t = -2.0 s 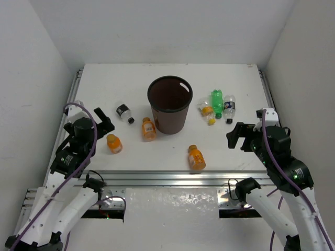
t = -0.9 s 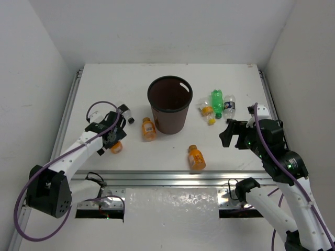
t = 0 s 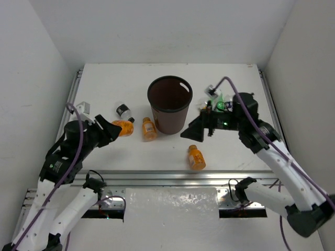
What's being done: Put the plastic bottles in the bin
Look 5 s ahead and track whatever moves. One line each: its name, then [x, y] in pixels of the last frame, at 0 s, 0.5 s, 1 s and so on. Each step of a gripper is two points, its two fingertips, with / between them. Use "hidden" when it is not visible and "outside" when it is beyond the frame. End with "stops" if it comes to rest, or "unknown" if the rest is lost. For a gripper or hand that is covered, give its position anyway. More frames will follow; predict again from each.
orange juice bottle: [121, 128] [136, 138] [145, 124] [169, 92] hidden [165, 107] [170, 109] [170, 109] hidden [170, 109] hidden
clear bottle with black label: [124, 112] [124, 112] [124, 112] [124, 112] [124, 112] [124, 112] [123, 112] [115, 113] [132, 121] [136, 126] [141, 120]
robot's left gripper: [114, 130]/[121, 127] [134, 138]/[138, 139] [127, 122]/[140, 122] [97, 104]/[116, 92] [112, 110]/[128, 100] [114, 114]/[127, 104] [119, 118]/[123, 115] [115, 112]/[120, 108] [141, 119]/[144, 118] [143, 120]/[144, 121] [140, 111]/[144, 112]
robot's right gripper: [181, 135]/[187, 126] [144, 148]/[145, 129] [145, 144]/[147, 131] [169, 86]/[183, 78] [177, 93]/[196, 85] [192, 126]/[209, 116] [179, 137]/[191, 127] [161, 137]/[167, 126] [138, 138]/[144, 126] [134, 138]/[142, 128] [136, 132]/[137, 129]

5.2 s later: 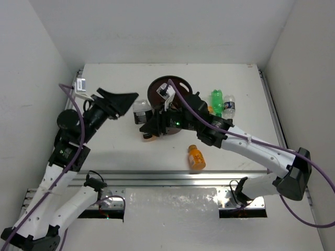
clear bottle with black label: [143, 117] [168, 81] hidden hidden hidden hidden hidden hidden hidden hidden hidden
orange juice bottle: [196, 158] [196, 158] [196, 158] [195, 157] [190, 153] [186, 149] [178, 132] [169, 111] [167, 104] stops
orange juice bottle: [149, 130] [149, 130] [149, 130] [149, 130] [149, 130] [149, 130] [149, 130] [149, 130] [148, 129] [142, 126] [132, 106]
robot's left gripper: [129, 95]/[137, 90] [110, 108]/[125, 97] [101, 121]/[120, 115] [101, 125]/[120, 119] [102, 125]/[121, 120] [102, 125]/[121, 119] [114, 127]/[132, 121] [131, 125]/[146, 119] [137, 130]/[151, 124] [143, 132]/[151, 129] [122, 103]/[130, 98]
robot's right gripper: [141, 127]/[144, 124] [169, 86]/[174, 85] [181, 102]/[199, 96] [198, 161]/[214, 156] [188, 156]/[201, 152] [187, 157]/[195, 153] [171, 102]/[180, 96] [165, 100]/[182, 92] [188, 100]/[206, 90] [187, 112]/[205, 101] [201, 110]/[221, 105]

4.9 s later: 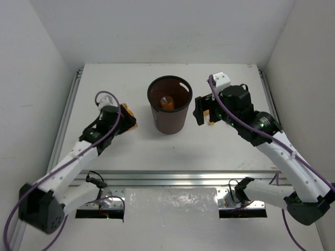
orange juice bottle: [128, 117] [145, 68] [163, 97] [166, 106] [166, 106] hidden hidden [166, 106] stops
clear bottle with blue label: hidden [229, 108] [229, 108] [229, 107] [228, 102] [191, 108] [186, 112] [167, 81] [162, 91] stops
green bottle: hidden [217, 104] [217, 104] [217, 104] [217, 104] [217, 104] [217, 104] [217, 104] [217, 104] [219, 105] [224, 110]
robot's left gripper: [126, 123]/[134, 118] [143, 74]/[152, 71] [153, 84]/[169, 79] [127, 80]/[145, 76] [131, 98]/[149, 97] [167, 95]/[178, 99] [190, 102]/[194, 106] [163, 65]/[175, 61] [151, 79]/[169, 73] [126, 90]/[145, 86] [145, 96]/[163, 96]
robot's right gripper: [195, 111]/[215, 104] [212, 90]/[233, 90] [229, 93]/[247, 98] [226, 106]/[239, 110] [229, 112]/[237, 114] [184, 116]/[188, 109] [181, 123]/[183, 117] [202, 108]/[220, 106] [217, 104]/[232, 106] [214, 98]/[225, 99] [218, 105]/[228, 107]

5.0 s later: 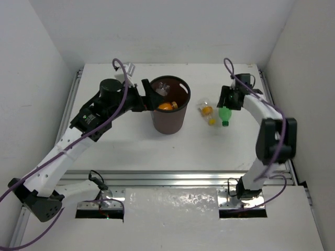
green bottle: [225, 110] [196, 115] [185, 112] [163, 89] [156, 88] [155, 93] [156, 94] [157, 94] hidden [158, 97] [157, 98]
clear bottle with yellow cap: [207, 111] [207, 111] hidden [207, 111] [207, 110] [208, 110] [211, 113] [205, 123] [203, 125] [185, 93] [179, 89]
robot's left gripper: [145, 96]/[163, 96] [181, 99]/[194, 103] [191, 105]/[199, 109] [150, 69]/[161, 66] [148, 80]/[167, 75] [132, 76]/[152, 71] [174, 97]/[190, 101] [196, 103]/[208, 110] [208, 112]/[214, 118] [183, 81]/[196, 83] [172, 67]/[186, 67]
robot's right gripper: [218, 105]/[228, 107] [184, 120]/[187, 112] [183, 121]/[186, 112] [199, 112]/[216, 108] [204, 108]/[221, 107] [203, 111]/[210, 111] [203, 115]/[211, 113] [195, 132]/[198, 125] [195, 131]/[198, 124] [200, 127]/[212, 118] [207, 128]/[223, 121]

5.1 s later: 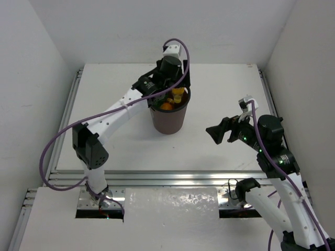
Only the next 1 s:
clear bottle with yellow cap: [178, 89] [179, 100] [179, 103]
robot's left gripper: [173, 74]/[187, 74] [155, 61]/[178, 60] [93, 113]/[113, 105]
robot's right gripper: [207, 128]/[223, 122] [210, 127]/[226, 122] [230, 127]/[252, 126]

